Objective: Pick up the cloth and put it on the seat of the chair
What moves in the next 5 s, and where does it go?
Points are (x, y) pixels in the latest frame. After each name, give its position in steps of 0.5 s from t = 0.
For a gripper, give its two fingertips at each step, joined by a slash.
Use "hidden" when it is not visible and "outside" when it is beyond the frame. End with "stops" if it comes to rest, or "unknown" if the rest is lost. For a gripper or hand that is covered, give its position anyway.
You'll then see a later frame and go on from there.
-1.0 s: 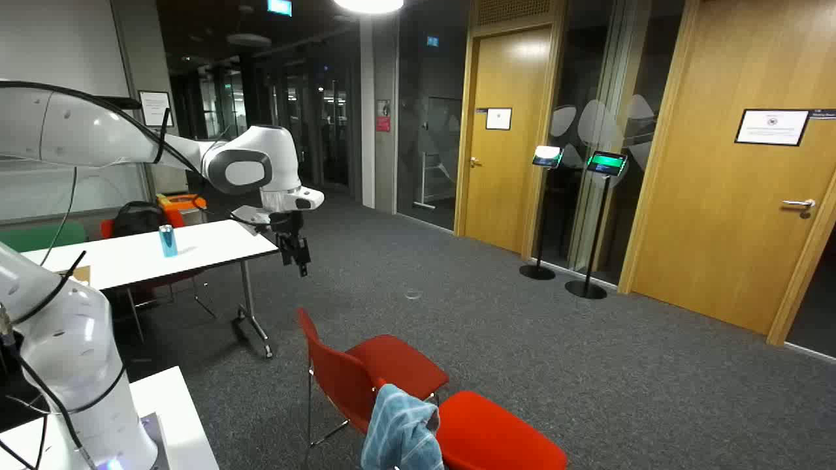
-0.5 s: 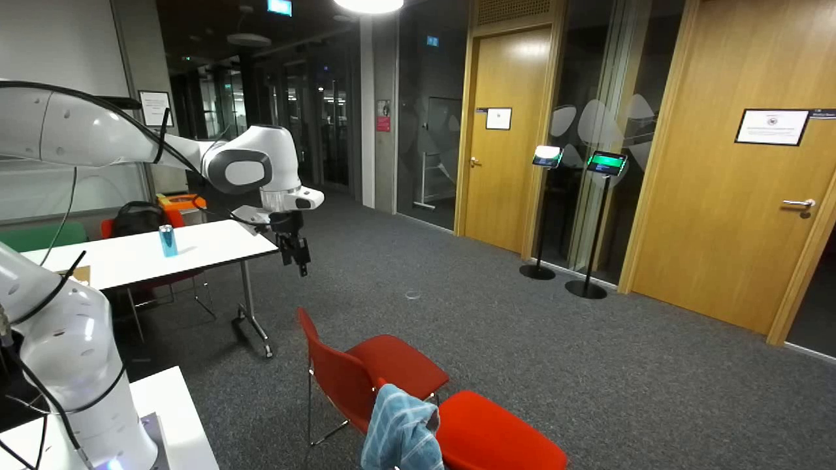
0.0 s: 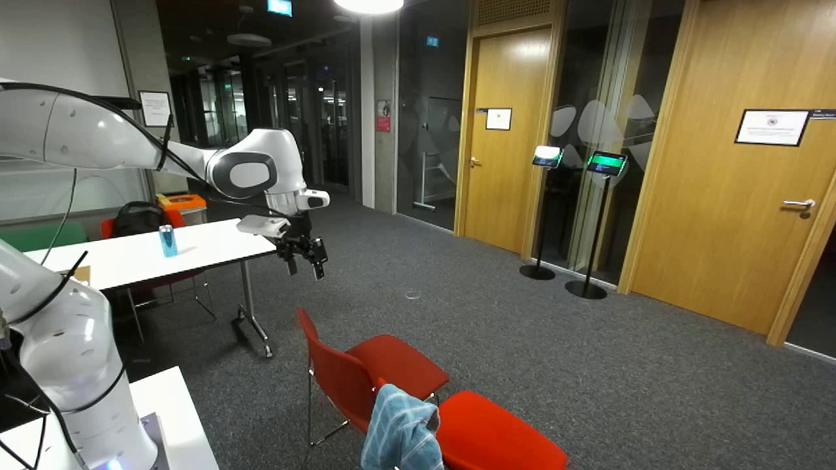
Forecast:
gripper: (321, 279)/(297, 274) (358, 296)/(325, 298) (377, 308)/(344, 309) (379, 317)/(347, 317) (409, 352)/(376, 345) (425, 384)/(394, 369) (432, 384)/(401, 369) (438, 392)/(406, 381) (433, 409)/(401, 397) (426, 426)/(401, 415) (420, 419)/(414, 417)

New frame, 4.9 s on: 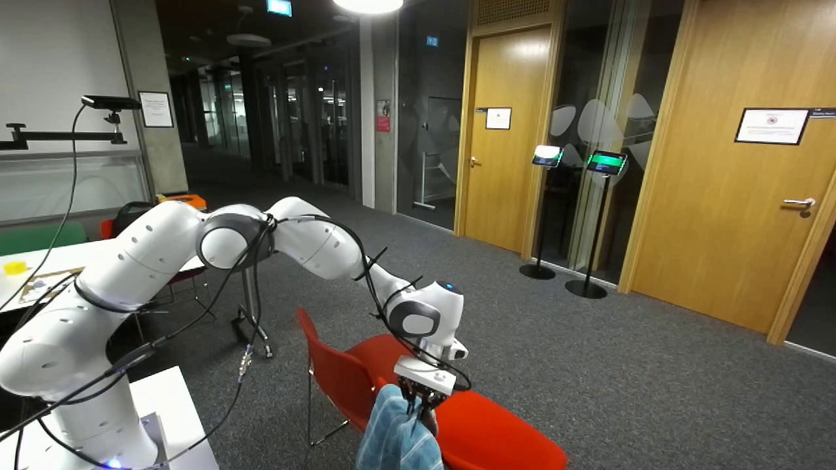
blue checked cloth: (397, 435) (411, 431) (427, 401) (432, 365) (437, 349) (435, 353) (443, 353) (465, 350) (454, 424) (452, 435) (452, 435)
gripper: (420, 420)/(411, 417) (430, 398)/(429, 397) (441, 344)/(440, 344) (446, 299)/(445, 299) (448, 290)/(446, 290) (439, 304)/(437, 304) (452, 303)/(451, 303) (468, 301)/(466, 301) (476, 299)/(460, 303) (484, 290)/(455, 299) (473, 281)/(442, 287)

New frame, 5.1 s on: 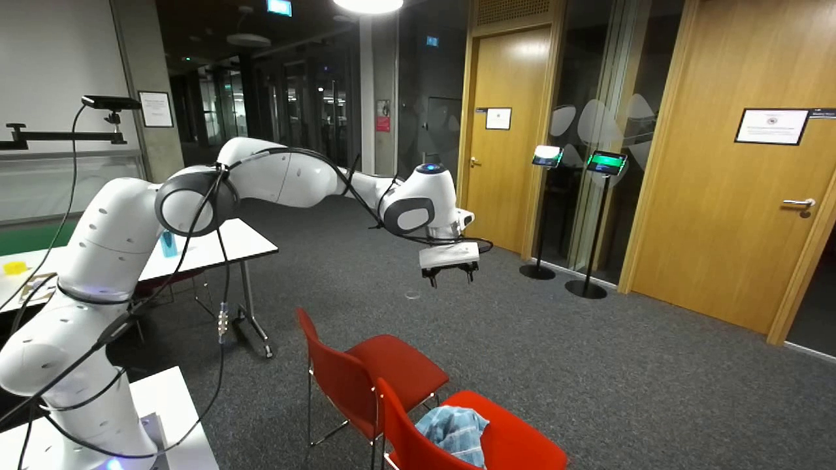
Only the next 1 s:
gripper: (470, 282)/(439, 287) (451, 295)/(421, 289) (442, 301)/(416, 290)

